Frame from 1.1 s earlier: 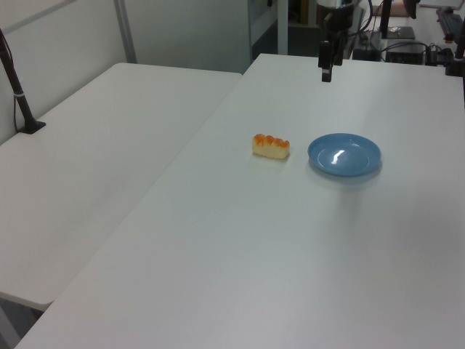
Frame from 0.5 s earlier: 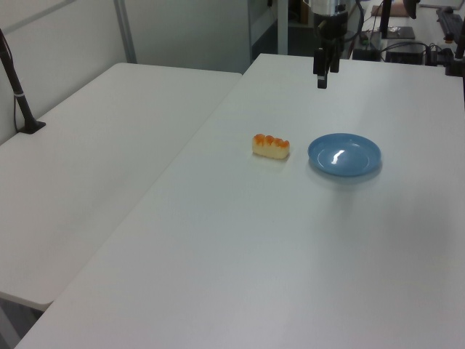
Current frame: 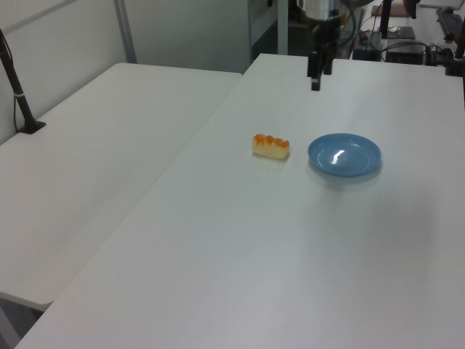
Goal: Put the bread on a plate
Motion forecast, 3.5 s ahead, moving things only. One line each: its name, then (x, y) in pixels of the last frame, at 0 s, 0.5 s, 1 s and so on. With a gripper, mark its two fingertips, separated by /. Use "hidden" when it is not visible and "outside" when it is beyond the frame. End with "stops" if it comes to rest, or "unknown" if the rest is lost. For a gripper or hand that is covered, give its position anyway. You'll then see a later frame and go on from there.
yellow bread roll with orange top: (271, 147) (271, 147) (271, 147) (267, 148) (289, 127) (323, 129) (342, 150) (345, 155)
gripper: (326, 75)/(315, 90) (291, 100)/(278, 115) (277, 127)/(265, 143) (270, 147)/(261, 159) (284, 119)/(282, 123) (327, 135)/(325, 141) (341, 142)/(338, 155) (332, 116)/(327, 133)

